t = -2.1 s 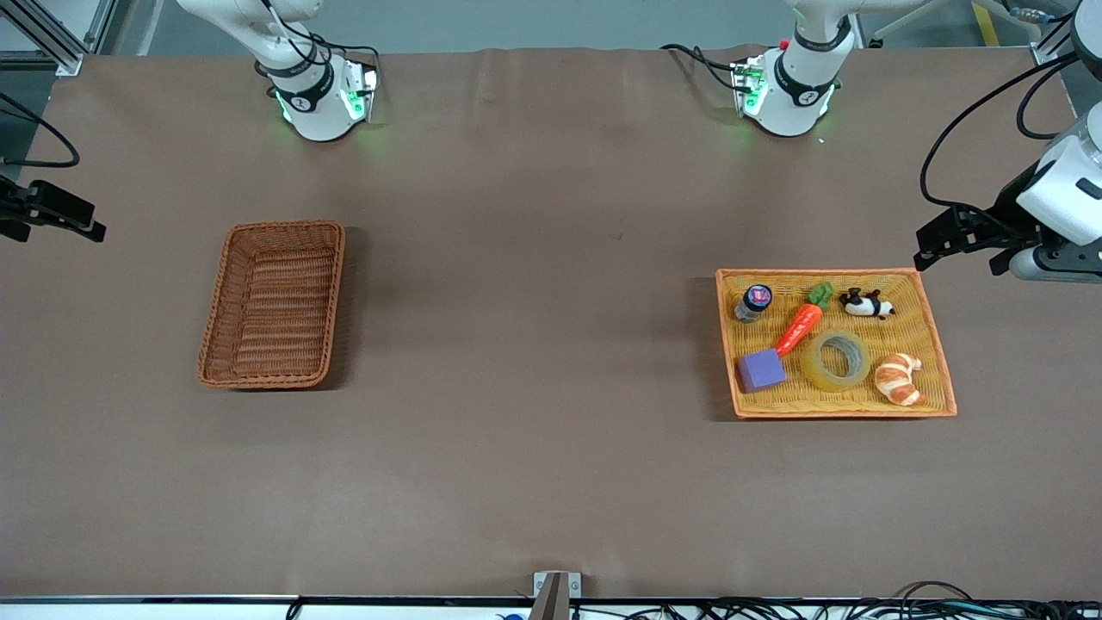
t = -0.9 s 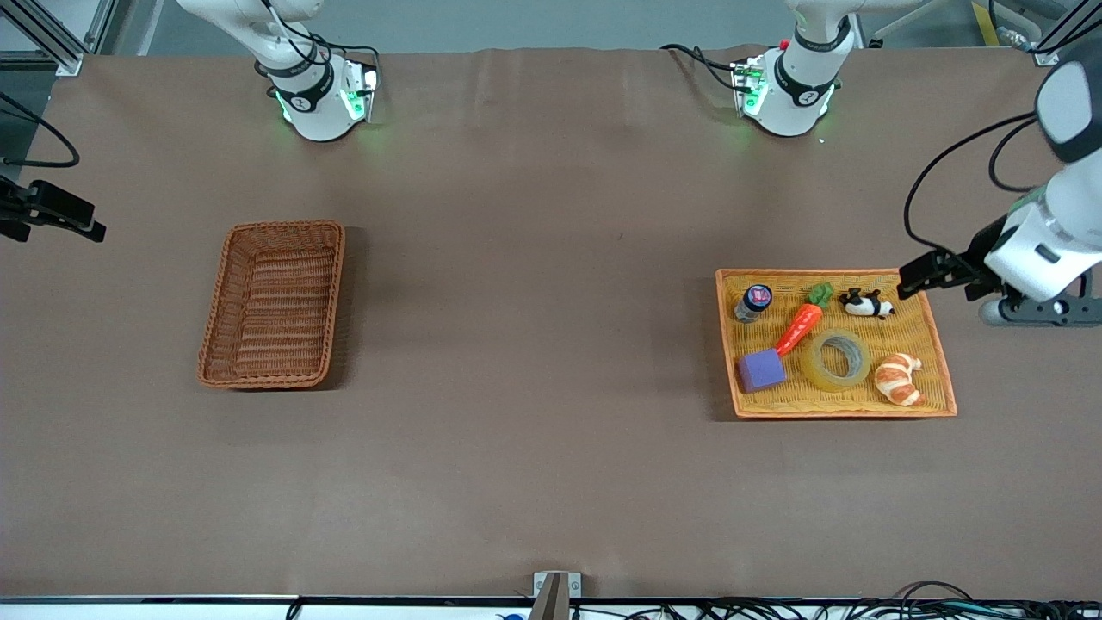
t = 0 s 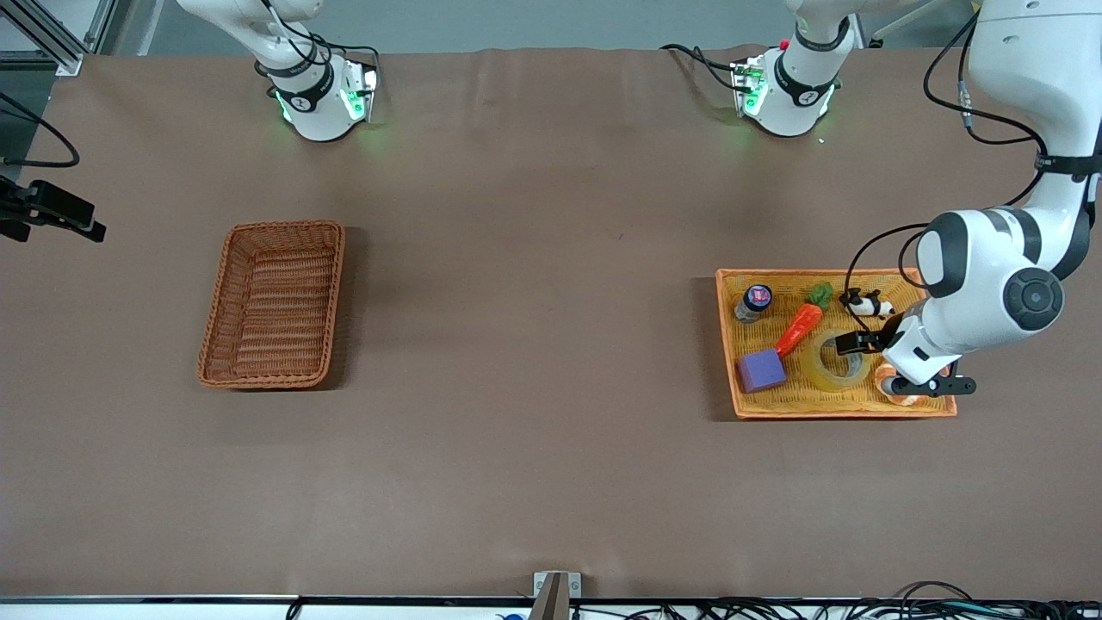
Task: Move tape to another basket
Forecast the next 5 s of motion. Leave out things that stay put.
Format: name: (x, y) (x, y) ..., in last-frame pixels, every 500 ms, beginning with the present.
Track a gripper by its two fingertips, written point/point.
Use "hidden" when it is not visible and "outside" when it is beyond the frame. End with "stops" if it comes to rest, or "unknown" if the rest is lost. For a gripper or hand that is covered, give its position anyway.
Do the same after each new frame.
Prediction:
yellow tape roll: (835, 360) (835, 360) (835, 360) (772, 346) (705, 331) (638, 316) (592, 320) (547, 326) (503, 332) stops
robot's left gripper: (840, 350)/(888, 350) (836, 354)/(883, 354) (838, 355)/(873, 354) (862, 357)/(872, 357) (858, 344)/(870, 344) (674, 315)/(686, 316) (547, 288)/(557, 289) (513, 307)/(523, 309) (498, 314)/(522, 321) (530, 307)/(580, 317) (635, 300)/(695, 303)
robot's right gripper: (30, 234)/(100, 235) (30, 234)/(100, 235) (30, 234)/(100, 235) (30, 234)/(100, 235) (30, 234)/(100, 235) (27, 234)/(98, 235) (14, 233)/(86, 234) (21, 238)/(93, 239) (71, 252)/(143, 246) (206, 297)/(270, 292) (374, 307)/(428, 306)

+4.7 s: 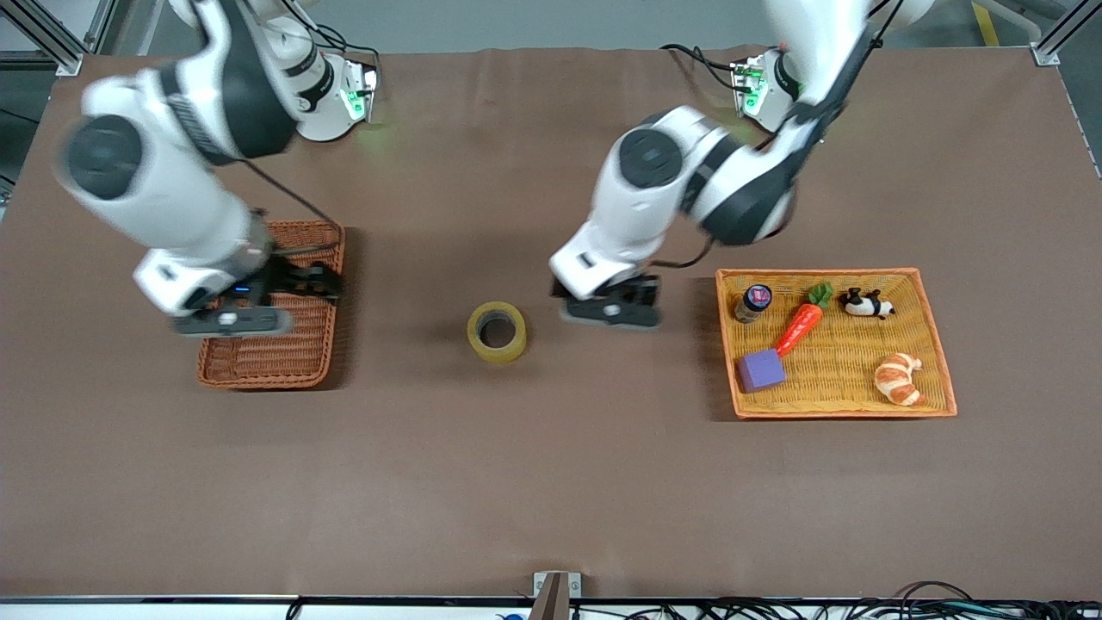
yellow tape roll: (498, 332) (498, 332) (498, 332) (498, 332) (495, 336) (480, 340) (404, 344) (305, 328) (280, 312) stops
robot's left gripper: (570, 303)/(625, 310) (659, 305)/(721, 306) (753, 296)/(822, 295) (825, 266)/(901, 266) (864, 261)/(932, 261) (867, 249)/(935, 253) stops
robot's right gripper: (272, 302)/(333, 300) (410, 311)/(461, 311) (447, 322)/(493, 322) (450, 333)/(494, 332) (456, 337)/(486, 337) (461, 339)/(472, 340) (374, 341)/(386, 343) (260, 327)/(272, 328) (255, 313)/(266, 313) (249, 308)/(259, 308) (254, 308)/(269, 308)

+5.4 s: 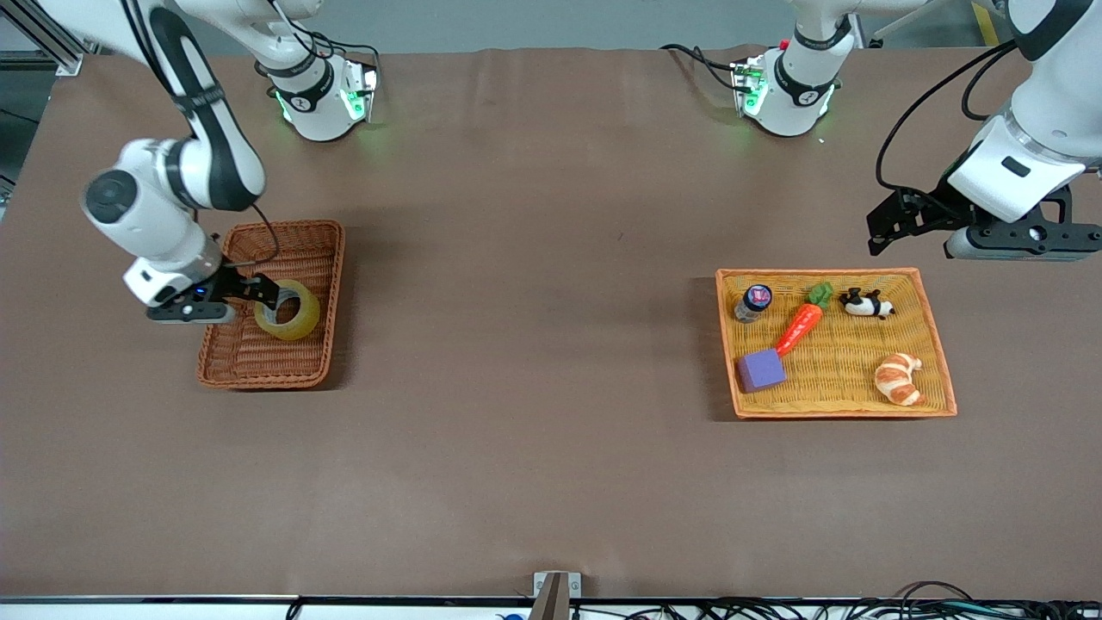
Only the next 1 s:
robot's right gripper: (227, 306)/(271, 305) (128, 272)/(189, 274) (66, 219)/(135, 220)

